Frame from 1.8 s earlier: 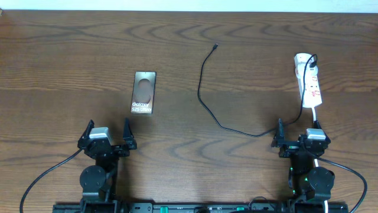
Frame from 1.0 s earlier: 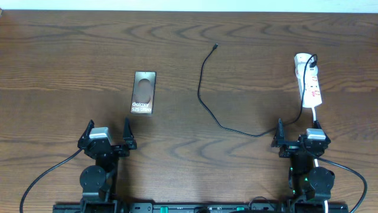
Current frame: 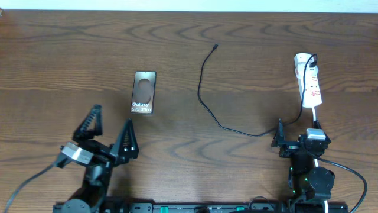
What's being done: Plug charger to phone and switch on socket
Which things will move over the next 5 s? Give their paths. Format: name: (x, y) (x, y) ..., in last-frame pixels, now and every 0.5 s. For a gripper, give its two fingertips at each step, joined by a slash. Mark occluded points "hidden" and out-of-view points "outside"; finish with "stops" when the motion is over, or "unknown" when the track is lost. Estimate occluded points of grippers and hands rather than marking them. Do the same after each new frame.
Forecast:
robot's left gripper: (98, 109)/(130, 125) (109, 76)/(142, 74) (114, 70)/(148, 65) (122, 77)/(152, 76) (132, 90)/(158, 90) (135, 92)/(160, 91) (135, 95)/(160, 95) (135, 96)/(160, 96) (135, 95)/(158, 95) (135, 92)/(156, 92) (136, 91)/(155, 91)

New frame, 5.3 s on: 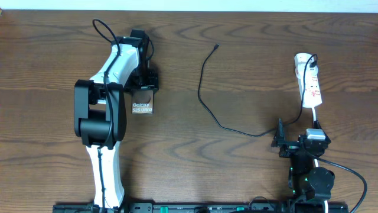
Galaxy smartphone: (143, 92) (146, 93) (146, 94) (145, 96) (145, 96) (144, 96) (147, 96) (148, 97) (150, 98) (154, 98) (161, 104)
robot's left gripper: (135, 92)/(155, 91) (138, 90)/(158, 86) (138, 97)/(159, 93) (133, 88)/(158, 84) (133, 94)/(158, 90) (136, 96)/(159, 92) (141, 96)/(160, 93) (141, 97)/(160, 94) (145, 95)/(163, 92) (148, 98)/(167, 94) (155, 104)/(174, 99)

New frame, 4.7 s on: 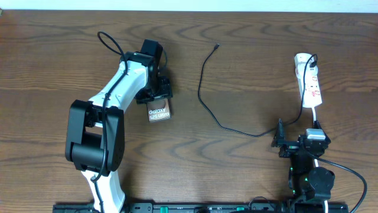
Galaxy smartphone: (157, 99) (165, 106) (182, 101) (192, 95) (199, 90) (200, 87) stops
robot's left gripper: (151, 99)/(170, 96) (160, 107)/(179, 102) (178, 106)/(193, 95) (195, 99)/(203, 82) (198, 96)/(204, 78) (199, 95)/(204, 76) stops
robot's right gripper: (280, 120)/(314, 121) (280, 120)/(314, 121) (280, 120)/(314, 121) (280, 120)/(314, 121) (259, 127)/(269, 124) (286, 129)/(284, 120) (268, 125)/(290, 131) (270, 142)/(295, 152) (278, 130)/(312, 143) (251, 137)/(279, 135) (230, 122)/(267, 122)

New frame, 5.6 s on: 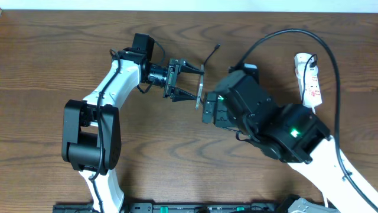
robot's right gripper: (206, 101)/(241, 104) (198, 100)/(232, 100) (295, 103)/(332, 124) (316, 108)/(349, 134) (311, 109)/(344, 135) (308, 110)/(340, 135) stops

